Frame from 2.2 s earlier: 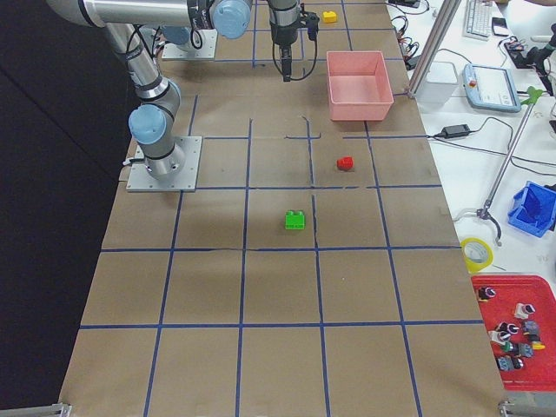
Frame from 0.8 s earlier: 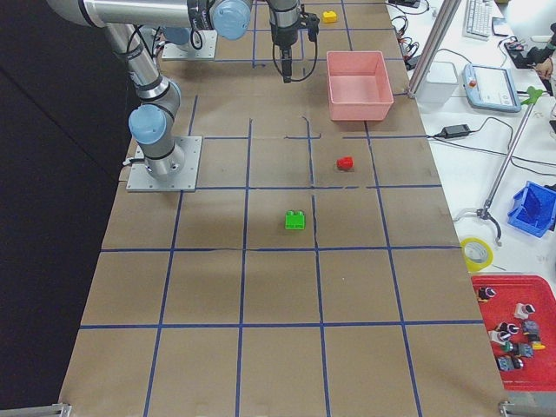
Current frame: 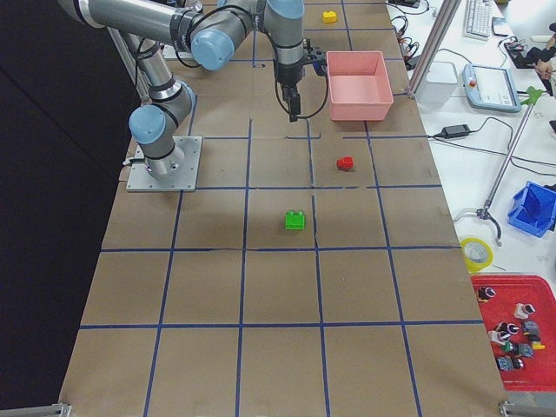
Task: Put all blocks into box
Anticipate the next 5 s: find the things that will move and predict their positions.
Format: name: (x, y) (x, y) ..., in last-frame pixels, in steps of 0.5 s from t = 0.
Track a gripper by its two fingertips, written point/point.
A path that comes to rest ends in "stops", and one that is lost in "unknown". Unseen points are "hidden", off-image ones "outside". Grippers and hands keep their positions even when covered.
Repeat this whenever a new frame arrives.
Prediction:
green block: (295, 221) (295, 221) (295, 221) (295, 221) (295, 221) (295, 221) (295, 221) (295, 221) (295, 222) (295, 222) (317, 198)
robot's left gripper: outside outside outside outside/(287, 3) (292, 6)/(287, 13) (291, 12)/(286, 20) (290, 17)/(284, 25) (287, 18)/(281, 26) (285, 21)/(281, 26) (285, 18)/(282, 24) outside/(294, 2)
robot's right gripper: (288, 100)/(294, 119) (291, 149)/(298, 171) (294, 179)/(299, 204) (301, 196)/(305, 220) (303, 200)/(304, 224) (302, 204)/(303, 227) (298, 207)/(299, 229) (296, 211)/(296, 233) (294, 212)/(294, 232) (294, 215)/(294, 230) (305, 205)/(306, 221)

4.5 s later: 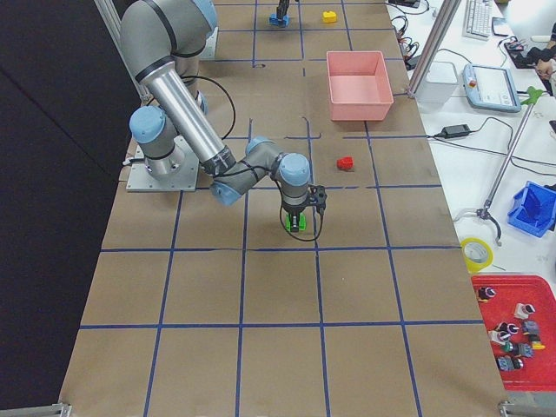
green block: (295, 222) (317, 198) (339, 173) hidden hidden hidden (356, 94) hidden hidden hidden hidden
robot's left gripper: (285, 18)/(282, 24) outside/(294, 2) outside outside (355, 18)/(358, 25) (352, 40)/(354, 48) (351, 42)/(354, 50) (356, 23)/(362, 33) outside/(361, 1) outside outside
robot's right gripper: (294, 215)/(294, 230) (305, 205)/(306, 221) (335, 165)/(340, 181) (351, 99)/(356, 114) (359, 60)/(365, 74) (356, 54)/(363, 72) (359, 63)/(367, 84) (355, 92)/(362, 114) (353, 123)/(359, 142) (347, 146)/(349, 163) (343, 154)/(345, 169)

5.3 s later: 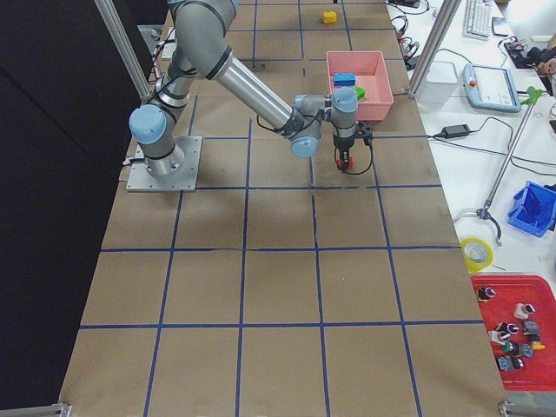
red block: (345, 162) (347, 132) (349, 102) (351, 84) (353, 87) hidden hidden hidden hidden hidden hidden
yellow block: (329, 17) (329, 17) (329, 17) (329, 17) (329, 17) (331, 10) (334, 1) hidden hidden hidden (358, 55)
robot's left gripper: outside/(336, 3) (331, 4)/(333, 12) (329, 7)/(332, 15) (327, 10)/(331, 19) (328, 13)/(330, 20) (328, 13)/(330, 18) outside/(335, 4) outside outside (355, 23)/(356, 31) (357, 52)/(357, 60)
robot's right gripper: (343, 159)/(344, 169) (350, 151)/(351, 158) (351, 114)/(352, 122) (350, 74)/(351, 82) (354, 68)/(357, 80) (356, 61)/(361, 82) (355, 64)/(360, 84) (335, 73)/(340, 92) (308, 53)/(310, 71) (283, 41)/(281, 59) (275, 45)/(274, 61)

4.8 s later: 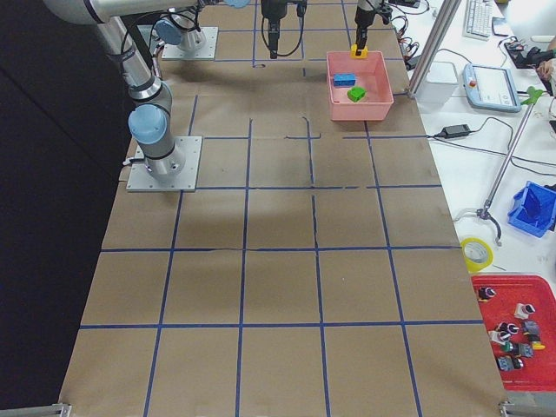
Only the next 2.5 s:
yellow block: (359, 52) (356, 60) (354, 67) (352, 72) stops
robot's left gripper: (358, 46)/(359, 54) (356, 52)/(356, 63) (351, 24)/(351, 36) outside outside outside
robot's right gripper: (276, 42)/(274, 58) (275, 53)/(275, 69) (277, 57)/(276, 73) stops

